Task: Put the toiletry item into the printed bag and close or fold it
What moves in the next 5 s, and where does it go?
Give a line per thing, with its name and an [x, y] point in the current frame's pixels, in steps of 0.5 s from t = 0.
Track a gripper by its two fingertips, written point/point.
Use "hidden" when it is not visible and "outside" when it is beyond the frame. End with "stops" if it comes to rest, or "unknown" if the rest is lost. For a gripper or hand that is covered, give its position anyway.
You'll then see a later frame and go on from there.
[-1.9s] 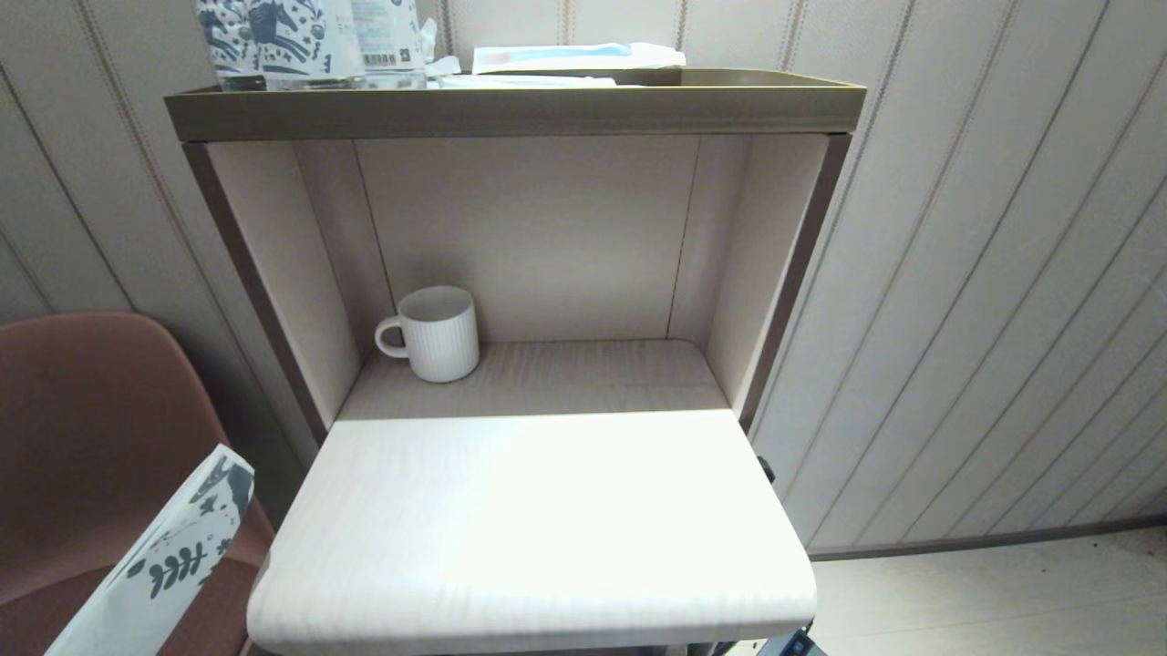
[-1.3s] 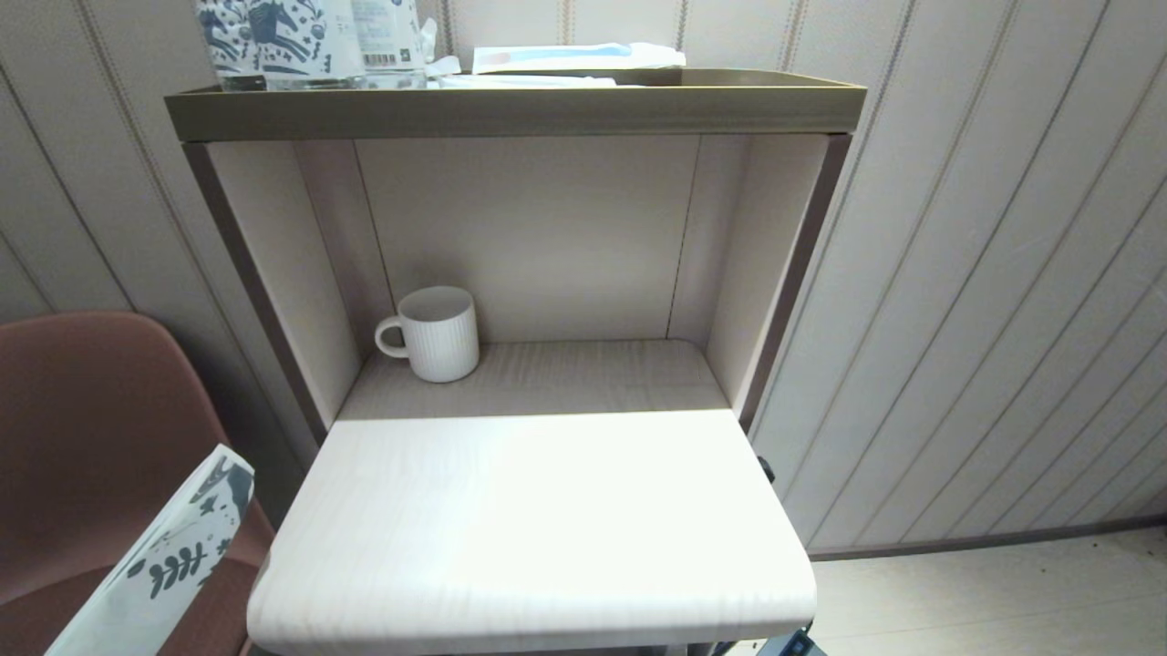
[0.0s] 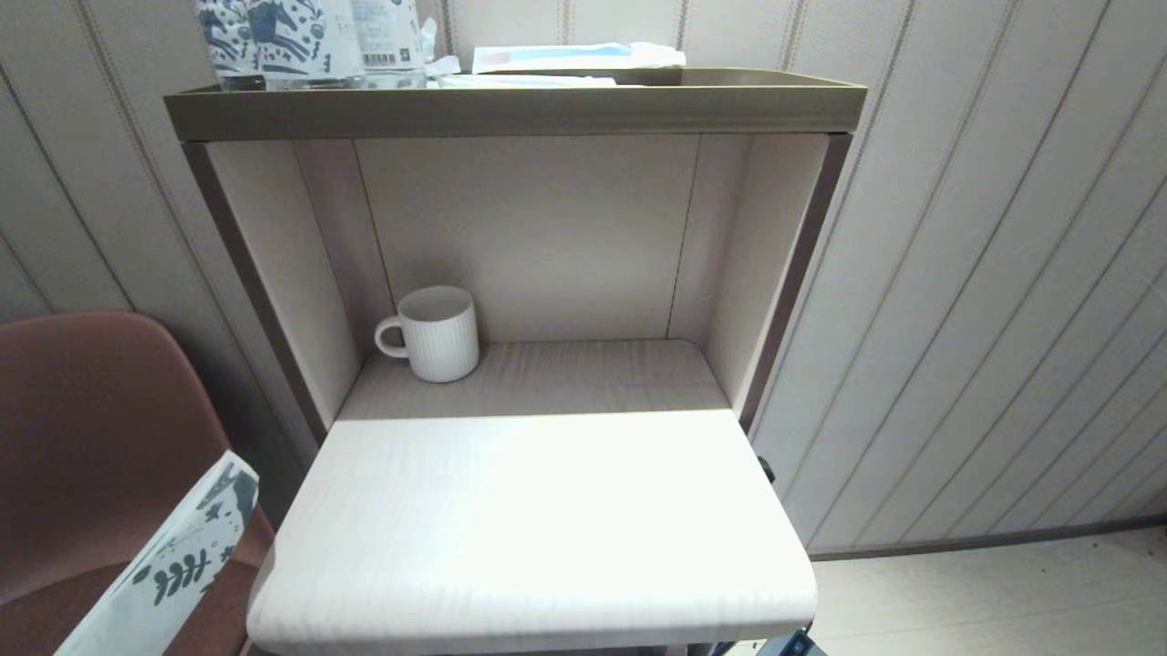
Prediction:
printed zip bag: [146, 592] [112, 364] [281, 401] [432, 451] [517, 438] [534, 420] [536, 427] [546, 423] [545, 423] [545, 435] [559, 446]
white comb: hidden hidden hidden hidden [910, 434] [822, 443] [821, 464] [753, 461] [712, 437] [710, 420] [724, 418]
robot's left gripper: outside outside [107, 426]/[107, 431] [357, 480]/[357, 486] [425, 417]/[426, 421] [457, 398]/[458, 402] [463, 401]/[463, 405] [469, 410]/[469, 414] [485, 418]/[486, 422] [486, 448]/[486, 453] [503, 467]/[504, 472]
robot's right gripper: outside outside outside outside [978, 571]/[977, 562] [952, 523]/[951, 516] [958, 513]/[957, 505] [868, 509]/[867, 503] [798, 480]/[798, 475] [826, 450]/[827, 444] [832, 460]/[832, 454]

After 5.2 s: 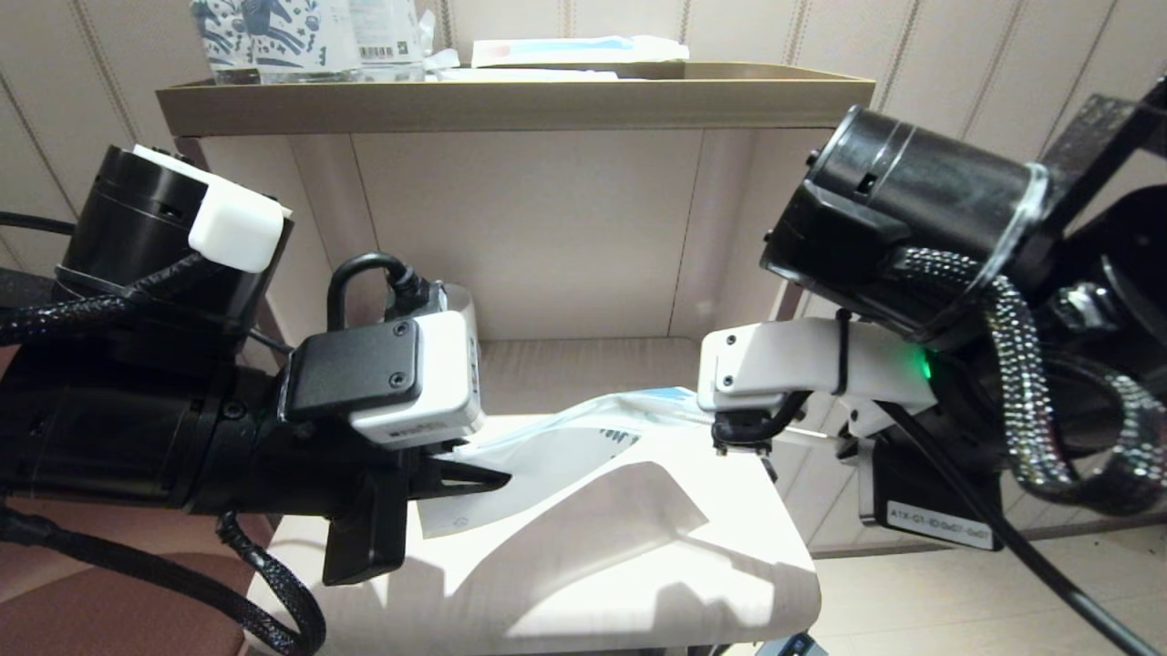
printed zip bag: [565, 450] [599, 435] [614, 423] [629, 430] [643, 439] [655, 435] [692, 423] [710, 412] [706, 413] [668, 443] [640, 458]
white comb: [729, 417] [771, 424] [789, 423] hidden hidden hidden hidden hidden hidden hidden hidden
robot's left gripper: [510, 470]/[510, 475] [536, 449]/[536, 454] [535, 409]/[535, 414] [568, 428]/[568, 433] [579, 442]/[579, 447] [592, 465]/[593, 471] [637, 415]/[638, 420] [644, 449]/[645, 453] [641, 446]/[642, 450] [641, 504]/[642, 510] [623, 573]/[624, 579]
robot's right gripper: [845, 462]/[845, 456] [900, 467]/[900, 461] [921, 465]/[920, 458] [910, 461]/[909, 454] [855, 453]/[855, 446] [841, 441]/[841, 434] [893, 439]/[893, 432] [889, 437]/[889, 430] [868, 439]/[868, 433] [861, 442]/[861, 436] [843, 443]/[843, 437]

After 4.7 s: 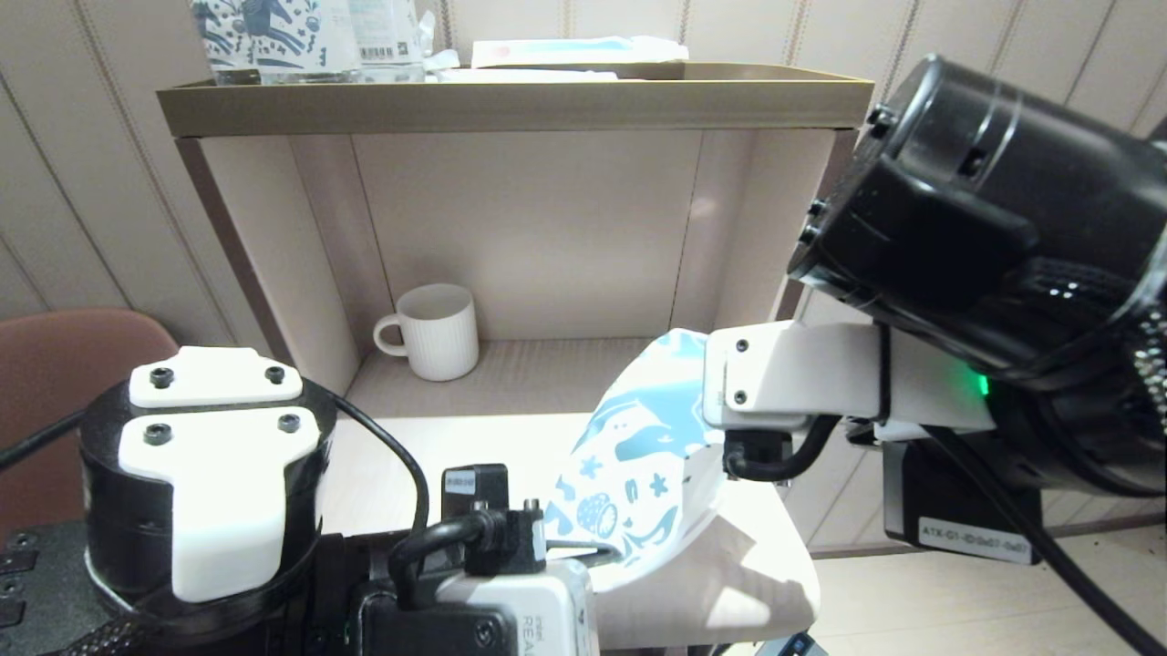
printed zip bag: [653, 456] [634, 457] [622, 420] [610, 414] [599, 413] [602, 414] [623, 417] [642, 421] stops
robot's left gripper: [627, 559]/[628, 566] [625, 569]/[626, 575] [614, 489]/[616, 495] [543, 459]/[544, 463] [537, 463]/[538, 468] [532, 403]/[533, 407] [555, 426]/[556, 430] [572, 453]/[572, 457] [579, 463]/[580, 468] [588, 470]/[589, 475] [595, 474]/[597, 479]
robot's right gripper: [855, 442]/[854, 435] [838, 448]/[838, 441] [835, 453]/[835, 447] [839, 449]/[839, 443] [834, 451]/[833, 444] [829, 453]/[829, 446] [790, 445]/[790, 439] [775, 445]/[775, 440] [766, 443]/[767, 437] stops

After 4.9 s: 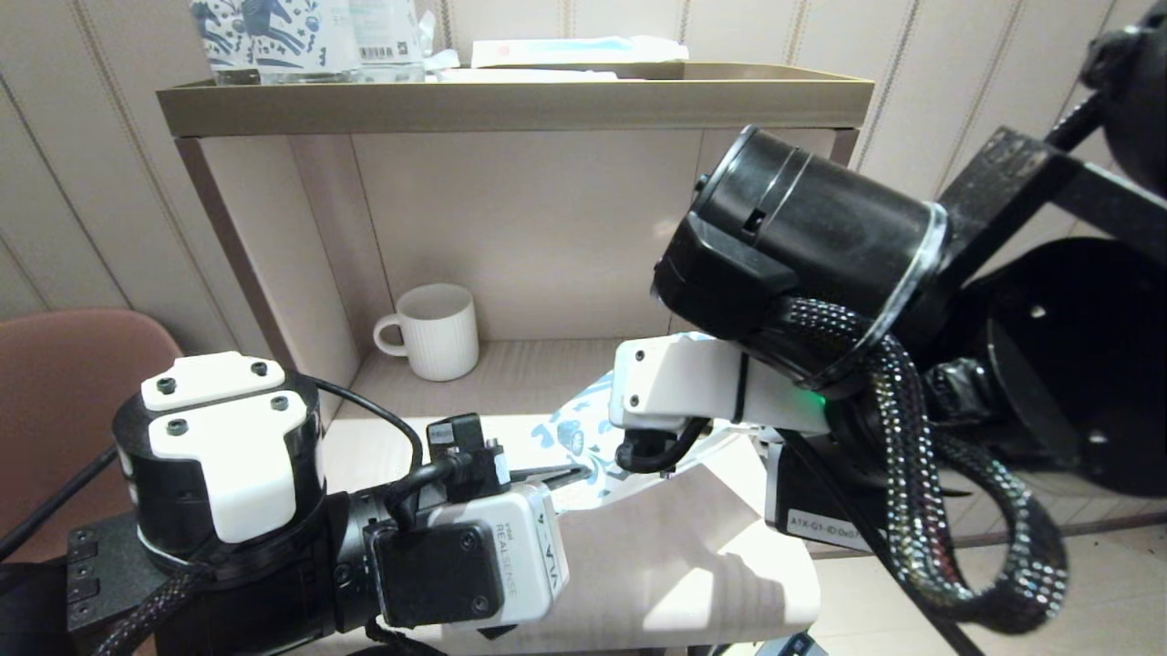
printed zip bag: [638, 423] [624, 412] [626, 426] [650, 458] [690, 494] [713, 462] [685, 471] [678, 438] [674, 444] [670, 451] [660, 451]
robot's left gripper: [595, 477]/[596, 482] [597, 457]/[598, 461] [598, 466]/[600, 471] [594, 498]/[595, 503] [609, 498]/[610, 502] [621, 396]/[624, 400] [603, 418]/[605, 421] [590, 389]/[593, 391] [593, 418]/[595, 420] [584, 398]/[586, 401] [567, 398]/[569, 400]
robot's right gripper: [765, 443]/[765, 437] [746, 437]/[747, 432] [743, 465]/[750, 402] [744, 489]/[760, 369] [744, 443]/[783, 307] [748, 348]/[838, 251] [690, 310]/[802, 251] [650, 371]/[753, 303] [624, 389]/[720, 319] [658, 357]/[697, 331] [654, 360]/[657, 358]

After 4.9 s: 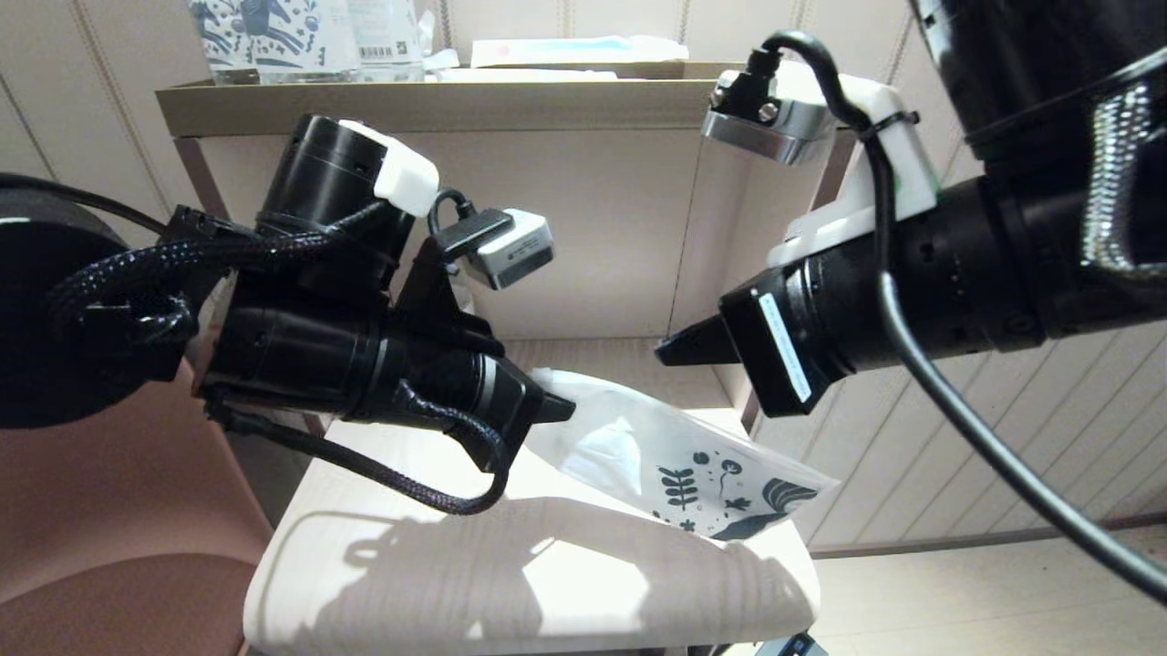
printed zip bag: [664, 457] [640, 411] [655, 442] [673, 479] [675, 485] [679, 488] [686, 507] stops
robot's left gripper: [569, 403]/[572, 405] [555, 372]/[558, 373] [558, 400]/[560, 401] [581, 423]/[583, 425] [579, 429]/[582, 431] [579, 436]/[581, 438] [586, 447]/[588, 449] stops
robot's right gripper: [657, 359]/[661, 357] [644, 367]/[648, 365] [594, 372]/[654, 330] [535, 441]/[604, 363] [548, 450]/[606, 361] [523, 450]/[580, 360] [525, 448]/[570, 357] [524, 453]/[568, 361] stops

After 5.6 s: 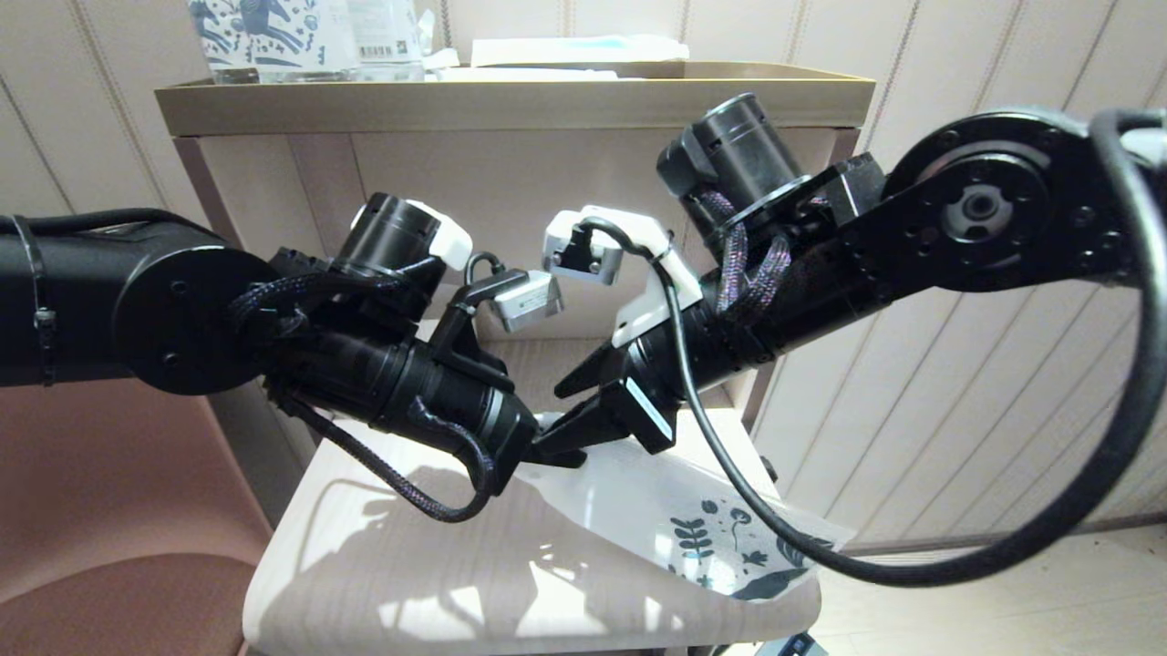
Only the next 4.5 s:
robot's right gripper: [536, 445]/[559, 392] [548, 419]/[549, 416] [563, 427]/[565, 424] [604, 432]/[605, 429] [682, 463]/[683, 459] [768, 514]/[768, 510] [827, 552]/[827, 548] [834, 558]/[834, 553] [829, 553]/[829, 545] [822, 585]/[822, 509]

